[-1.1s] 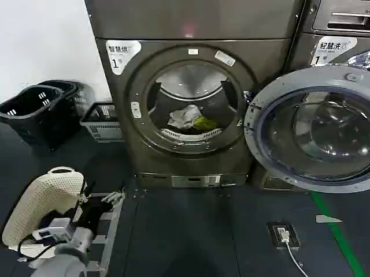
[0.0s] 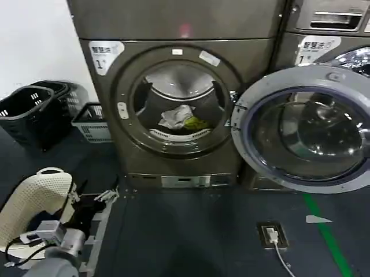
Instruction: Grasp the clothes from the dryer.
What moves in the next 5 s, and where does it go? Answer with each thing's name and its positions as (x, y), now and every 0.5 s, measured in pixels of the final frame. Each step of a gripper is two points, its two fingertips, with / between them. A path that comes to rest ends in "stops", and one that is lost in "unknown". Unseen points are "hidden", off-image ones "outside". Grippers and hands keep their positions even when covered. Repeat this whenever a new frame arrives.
yellow-green garment: (195, 123) (185, 123) (178, 123) (178, 124) (178, 129) (175, 135) (171, 142) (169, 151) (164, 159) stops
light grey garment: (176, 117) (167, 117) (161, 117) (160, 118) (160, 122) (158, 127) (156, 132) (156, 139) (157, 145) stops
robot gripper: (87, 179)/(118, 177) (91, 179)/(121, 176) (92, 178)/(122, 176) (91, 177)/(121, 175) (92, 177)/(122, 175) (93, 177)/(123, 175) (94, 176)/(123, 175) (94, 177)/(124, 176) (94, 177)/(123, 177) (96, 174)/(125, 173) (109, 159)/(137, 158)

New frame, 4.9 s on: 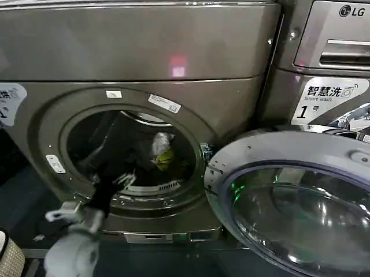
yellow-green garment: (164, 160) (164, 160) (164, 160) (164, 160) (164, 160) (167, 160) (173, 157) (178, 152) (175, 147) (158, 142) (148, 139)
light grey garment: (158, 147) (158, 147) (158, 147) (158, 147) (158, 147) (159, 147) (161, 145) (163, 143) (164, 141) hidden hidden
robot gripper: (106, 162)/(135, 161) (119, 147)/(145, 147) (133, 131)/(155, 133) (147, 128)/(160, 133) (163, 143)/(158, 153) (167, 150)/(158, 164) (167, 149)/(161, 162) (171, 147)/(168, 154) (165, 140)/(165, 145) (146, 128)/(148, 131) (134, 120)/(138, 122)

